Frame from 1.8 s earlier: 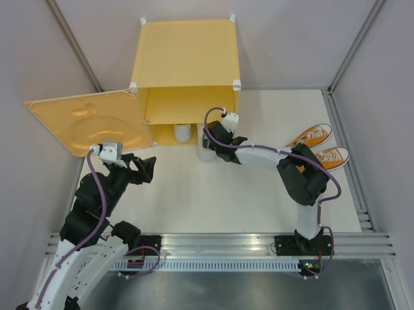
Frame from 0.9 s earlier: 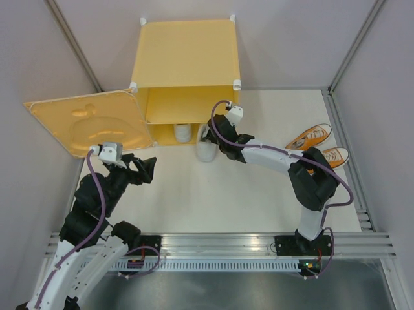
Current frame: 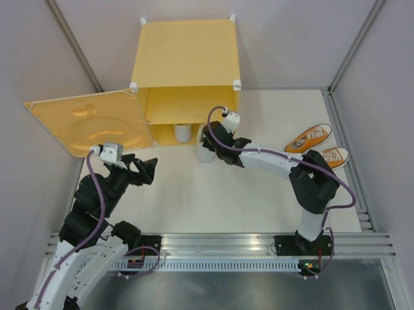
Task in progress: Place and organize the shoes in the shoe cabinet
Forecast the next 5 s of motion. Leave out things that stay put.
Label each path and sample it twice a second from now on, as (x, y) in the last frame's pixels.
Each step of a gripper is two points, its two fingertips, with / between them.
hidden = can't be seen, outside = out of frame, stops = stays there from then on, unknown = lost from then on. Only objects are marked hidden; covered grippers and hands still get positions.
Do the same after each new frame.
robot's right gripper: (207, 140)/(217, 143) (209, 143)/(214, 144) (212, 142)/(212, 142) (212, 142)/(212, 142) (212, 140)/(212, 140) (213, 137)/(213, 137) (212, 130)/(212, 130) (211, 130)/(211, 130) (211, 129)/(211, 129) (210, 128)/(210, 129) (204, 126)/(212, 133)

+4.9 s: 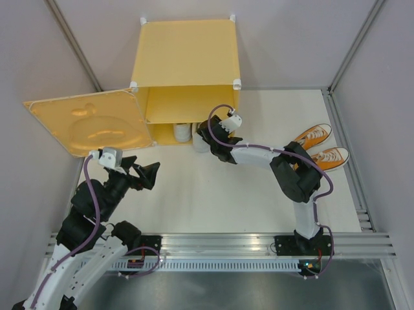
robot's right gripper: (203, 126)/(212, 133) (210, 125)/(217, 131) (207, 145)/(208, 145) (201, 151)/(202, 151) (201, 146)/(202, 146) (202, 145)/(203, 145) (202, 145)/(203, 145) (202, 144)/(203, 145) (202, 142)/(203, 142) (205, 132)/(206, 133) (205, 133)/(206, 134)

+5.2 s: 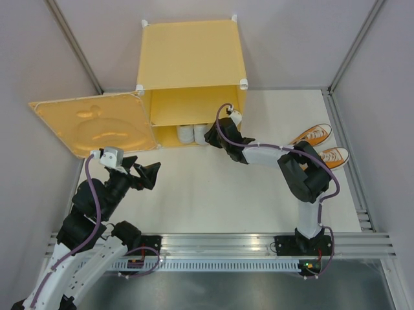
orange sneaker: (308, 140) (308, 140) (308, 140) (308, 140) (308, 140) (308, 140) (295, 139) (281, 147) (268, 171) (257, 176) (236, 180)
robot's right gripper: (207, 135)/(211, 136) (213, 129)/(218, 131) (272, 143)/(281, 147) (300, 143)/(309, 151) (299, 141)/(306, 147) (295, 148)/(300, 153) (295, 151)/(295, 151) (297, 149)/(297, 149) (283, 168)/(283, 168) (267, 166)/(267, 166) (229, 174)/(229, 174)

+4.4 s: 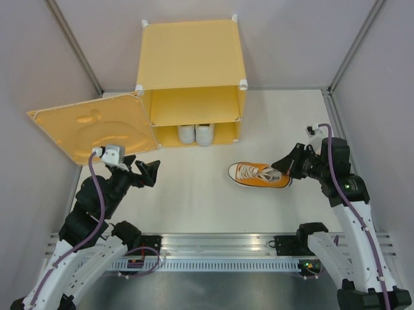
orange sneaker: (260, 175) (239, 179) (218, 183) (213, 185) (213, 185) (210, 189) (204, 183) (192, 157) (187, 132) (187, 116) (187, 108)
robot's right gripper: (272, 165)/(272, 165) (232, 179)/(232, 179) (229, 174)/(229, 174) (228, 189)/(235, 188) (227, 203)/(233, 200) (231, 200)/(231, 200) (224, 199)/(224, 199) (210, 178)/(210, 178) (210, 154)/(210, 154) (200, 138)/(200, 138) (198, 130)/(198, 130)

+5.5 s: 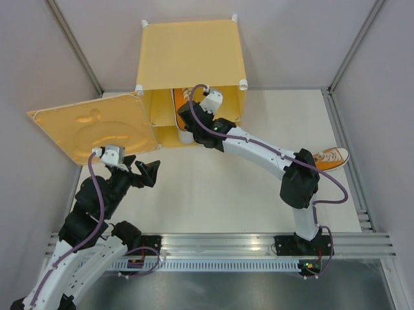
orange sneaker: (185, 100) (186, 98) (186, 96) (190, 97) (193, 100) (194, 101) (194, 101) (194, 101) (193, 101) (189, 99) (185, 97)
robot's right gripper: (193, 119)/(193, 119) (195, 119)/(195, 119) (195, 116)/(195, 116) (189, 111)/(197, 115) (186, 110)/(200, 116) (186, 96)/(203, 104) (202, 108)/(204, 109) (211, 110)/(212, 111) (207, 109)/(208, 110) (201, 103)/(203, 104) (193, 97)/(198, 102)

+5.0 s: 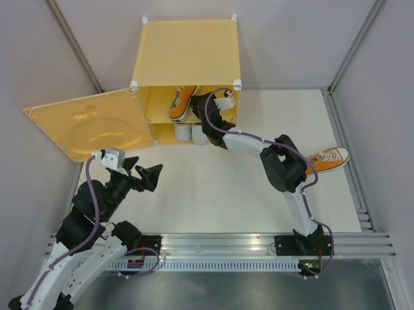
robot's right gripper: (194, 96)/(198, 101) (195, 93)/(200, 100) (192, 98)/(198, 105) (188, 102)/(193, 109) (187, 125)/(192, 130) (244, 155)/(254, 159) (298, 165)/(308, 176) (310, 158)/(319, 171) (309, 169)/(315, 181) (307, 166)/(313, 178) (306, 165)/(311, 176)

